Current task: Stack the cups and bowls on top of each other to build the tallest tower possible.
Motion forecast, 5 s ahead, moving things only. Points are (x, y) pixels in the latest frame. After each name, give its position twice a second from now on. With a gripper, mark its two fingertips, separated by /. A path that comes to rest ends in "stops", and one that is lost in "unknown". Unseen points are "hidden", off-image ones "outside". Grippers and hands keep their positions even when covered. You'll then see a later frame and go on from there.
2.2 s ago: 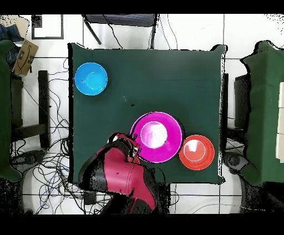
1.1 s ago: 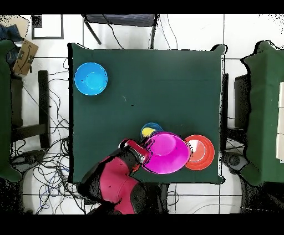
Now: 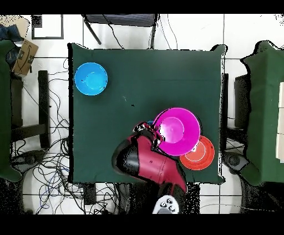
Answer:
large magenta bowl: (176, 132) (170, 118) (150, 119) (137, 125) (138, 131) (145, 133) (151, 134) (154, 134) (153, 132) (153, 124) (150, 117)
large red cup: hidden hidden hidden (145, 141) hidden hidden hidden hidden hidden hidden (168, 138)
wide teal cup: (152, 131) hidden hidden (146, 153) (148, 155) hidden hidden (149, 157) stops
gripper: (158, 128)/(158, 128) (152, 117)/(152, 117) (134, 113)/(134, 113) (118, 122)/(118, 122) (115, 128)/(115, 128) (124, 131)/(124, 131) (133, 128)/(133, 128) (137, 128)/(137, 128) (136, 128)/(136, 128) (135, 128)/(138, 130) (133, 127)/(140, 132)

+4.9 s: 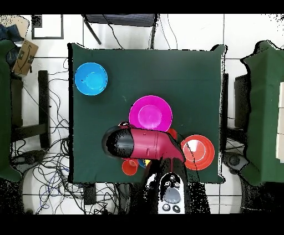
large red cup: (166, 138) (173, 136) (168, 138) (165, 139) hidden (163, 140) stops
gripper: (133, 127)/(141, 132) (133, 126)/(141, 131) (133, 123)/(141, 128) (133, 122)/(142, 127) (134, 117)/(142, 122) (132, 115)/(140, 120) (131, 117)/(139, 122) (130, 120)/(137, 124) (123, 120)/(131, 124) stops

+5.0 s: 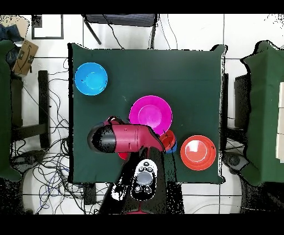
gripper: (123, 120)/(131, 124) (123, 120)/(131, 125) (120, 124)/(127, 129) (117, 131)/(124, 136) (116, 135)/(124, 139) (118, 134)/(125, 138) (122, 134)/(129, 138) (125, 134)/(132, 138) (124, 136)/(131, 140) (122, 137)/(129, 141) (113, 137)/(121, 141)

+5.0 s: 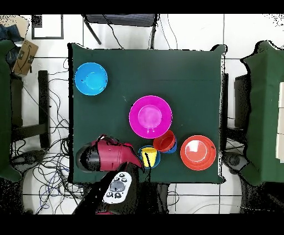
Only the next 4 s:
gripper: (112, 138)/(120, 142) (106, 142)/(114, 145) (113, 142)/(120, 145) (119, 140)/(127, 144) (121, 140)/(129, 145) (125, 139)/(132, 144) (122, 139)/(130, 143) (118, 140)/(126, 144) (112, 143)/(120, 147)

